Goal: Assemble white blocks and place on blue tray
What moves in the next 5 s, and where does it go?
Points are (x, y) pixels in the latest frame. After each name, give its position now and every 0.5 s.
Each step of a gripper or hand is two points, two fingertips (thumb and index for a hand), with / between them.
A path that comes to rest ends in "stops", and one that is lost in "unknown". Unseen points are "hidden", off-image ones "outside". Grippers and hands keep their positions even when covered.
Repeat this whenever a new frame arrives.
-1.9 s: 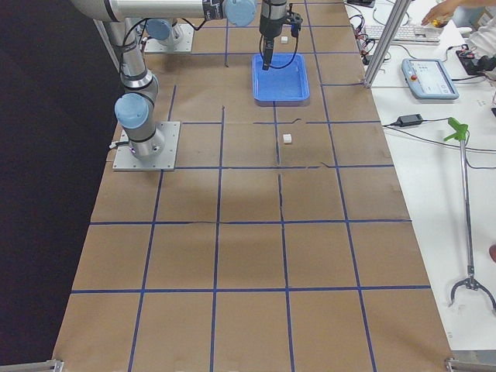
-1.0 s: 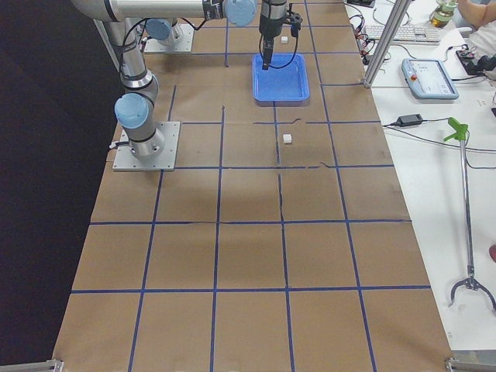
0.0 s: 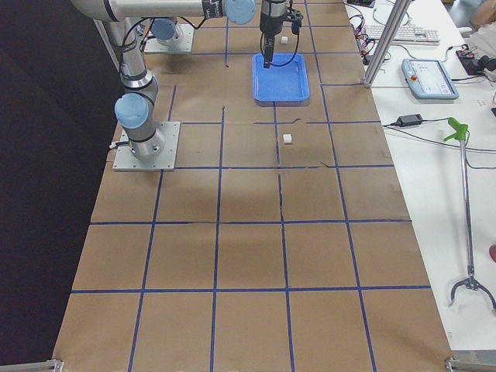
white block: (284, 40) (284, 40) hidden hidden hidden hidden (284, 40) (281, 50) (281, 59) (280, 68) (278, 71)
right gripper: (267, 67)/(265, 56) (272, 69)/(262, 55) (285, 75)/(269, 64) (304, 85)/(281, 81) (310, 96)/(287, 96) (303, 107)/(288, 111) (297, 119)/(288, 125) (295, 131)/(282, 133) (293, 137)/(281, 137) stops
left gripper: outside outside outside outside outside outside (283, 46)/(283, 38) (279, 53)/(284, 49) (277, 61)/(285, 59) (276, 68)/(284, 68) (272, 66)/(283, 66)

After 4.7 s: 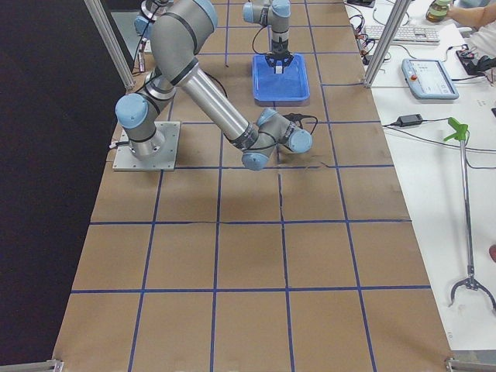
right gripper: (291, 139)/(283, 139) (292, 135)/(283, 135) (292, 130)/(283, 130) (292, 125)/(284, 125) (290, 109)/(281, 109) (287, 93)/(279, 93) (284, 77)/(276, 77) (282, 77)/(274, 77) stops
left gripper: (275, 71)/(283, 71) (271, 63)/(283, 62) (266, 54)/(282, 53) (262, 46)/(282, 45) outside outside outside outside outside outside outside

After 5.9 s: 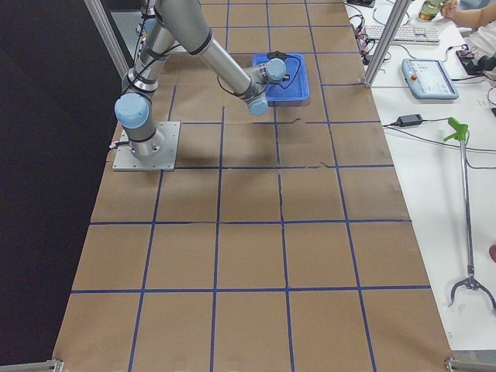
right gripper: (278, 77)/(270, 77) (278, 77)/(270, 77) (278, 77)/(270, 77) (278, 77)/(270, 77) (279, 76)/(270, 76) (279, 76)/(270, 76) (280, 76)/(270, 76) (287, 76)/(277, 72) (295, 75)/(286, 67) (296, 74)/(287, 62) (279, 69)/(275, 56)
human hand: (443, 9)/(441, 12) (443, 10)/(440, 14) (442, 12)/(438, 17) (441, 14)/(437, 20) stops

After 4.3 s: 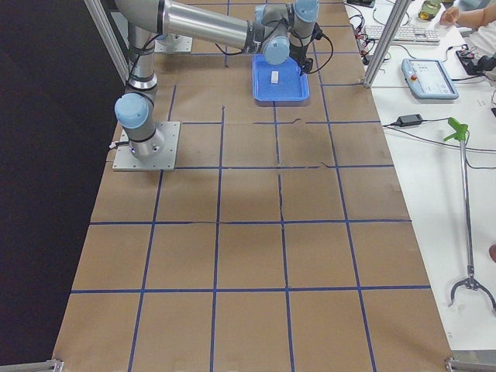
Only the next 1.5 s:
right gripper: (301, 75)/(291, 64) (284, 70)/(279, 58) (271, 66)/(270, 53) (269, 64)/(268, 51)

